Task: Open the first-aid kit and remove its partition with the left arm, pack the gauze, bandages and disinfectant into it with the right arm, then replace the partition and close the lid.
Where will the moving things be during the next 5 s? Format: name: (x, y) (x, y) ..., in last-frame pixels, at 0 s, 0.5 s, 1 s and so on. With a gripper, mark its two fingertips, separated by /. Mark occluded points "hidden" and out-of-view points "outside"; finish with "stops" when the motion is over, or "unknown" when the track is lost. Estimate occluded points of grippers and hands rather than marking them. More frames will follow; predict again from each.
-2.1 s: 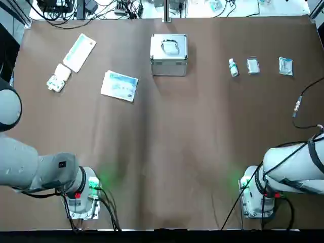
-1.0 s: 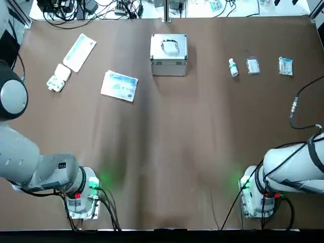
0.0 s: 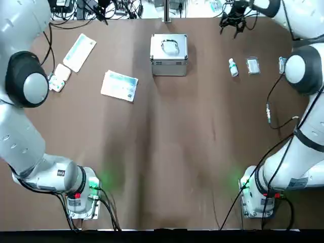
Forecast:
left gripper: (107, 25)/(101, 20) (131, 32)/(126, 28) (149, 39)/(145, 35) (161, 47)/(158, 42) (166, 46)/(164, 41) (167, 48)/(166, 42) (167, 45)/(166, 42) stops
right gripper: (221, 34)/(234, 38) (201, 32)/(213, 42) (190, 35)/(198, 47) (184, 41)/(190, 56) (184, 44)/(188, 58) stops

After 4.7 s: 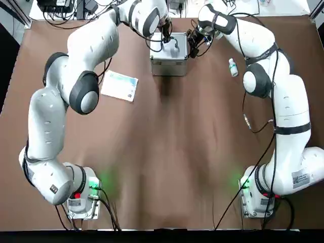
left gripper: (167, 43)/(167, 40) (167, 44)/(167, 41) (168, 46)/(167, 44) (169, 51)/(168, 48) (169, 55)/(168, 52) (171, 64)/(171, 61) (174, 74)/(173, 71) (177, 85)/(176, 82) (177, 86)/(176, 81) (174, 82)/(173, 74) (165, 69)/(164, 60)

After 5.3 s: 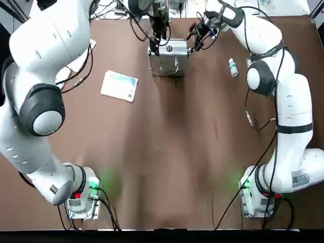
left gripper: (157, 56)/(156, 47) (152, 43)/(150, 34) (148, 30)/(145, 22) (146, 24)/(145, 17) (151, 34)/(156, 29) (156, 44)/(167, 41) (158, 48)/(171, 46) (159, 49)/(171, 48) (159, 51)/(171, 50) (161, 52)/(171, 52) (166, 53)/(171, 53)
right gripper: (186, 40)/(191, 53) (201, 35)/(209, 45) (215, 30)/(226, 37) (225, 32)/(238, 36) (228, 47)/(240, 49) (230, 62)/(241, 62) (230, 69)/(241, 68) (231, 70)/(239, 70) stops

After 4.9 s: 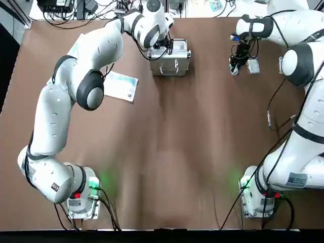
white partition tray: (170, 49) (170, 49) (170, 49) (170, 49) (170, 49) (170, 48) (170, 45) (161, 34) (147, 18) (127, 18) (126, 40)
small white disinfectant bottle: (234, 67) (234, 60) (234, 59) (233, 59) (232, 58) (230, 57) (229, 56) (218, 52) (201, 46) (186, 42) (179, 49)
left gripper: (166, 53)/(171, 53) (167, 54)/(171, 54) (168, 54)/(171, 54) (168, 54)/(171, 54) (168, 54)/(171, 54) (167, 52)/(170, 52) (164, 50)/(167, 49) (155, 38)/(158, 38) (140, 21)/(143, 20) (122, 20)/(124, 20) (120, 41)/(123, 41)
right gripper: (232, 72)/(238, 70) (232, 64)/(239, 63) (232, 63)/(238, 62) (231, 64)/(237, 62) (229, 63)/(236, 62) (227, 61)/(234, 60) (226, 60)/(232, 59) (215, 55)/(221, 54) (197, 48)/(204, 48) (183, 43)/(189, 45) (176, 49)/(182, 50)

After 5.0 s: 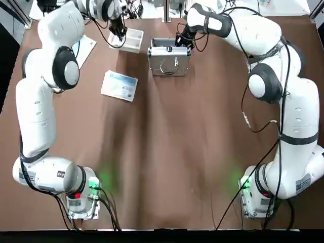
gauze roll in clear wrapper: (253, 66) (253, 66) (253, 66) (253, 66) (253, 66) (253, 66) (252, 66) (254, 66) (252, 66) (235, 61) (204, 50)
left gripper: (120, 41)/(123, 41) (122, 46)/(125, 45) (121, 43)/(128, 43) (113, 25)/(125, 24) (93, 12)/(107, 11) (80, 13)/(94, 12) (81, 14)/(94, 13) (79, 13)/(92, 12) (68, 12)/(82, 11) (56, 11)/(69, 10) (51, 9)/(64, 8)
right gripper: (176, 49)/(182, 50) (172, 47)/(186, 53) (185, 32)/(196, 40) (208, 32)/(219, 39) (233, 43)/(244, 46) (247, 53)/(258, 55) (252, 65)/(262, 66) (255, 67)/(261, 67) (254, 67)/(257, 67) (237, 61)/(240, 62) (206, 50)/(208, 51)

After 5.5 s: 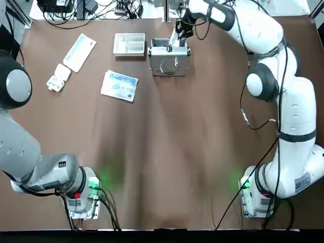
gauze roll in clear wrapper: (174, 39) (173, 44) stops
right gripper: (177, 39)/(179, 40) (171, 44)/(175, 46) (168, 45)/(175, 48) (183, 37)/(193, 43) (219, 32)/(229, 38) (259, 45)/(270, 46) (279, 55)/(291, 57) (287, 61)/(299, 64) (284, 65)/(294, 68) (282, 65)/(288, 67) (281, 65)/(284, 66)

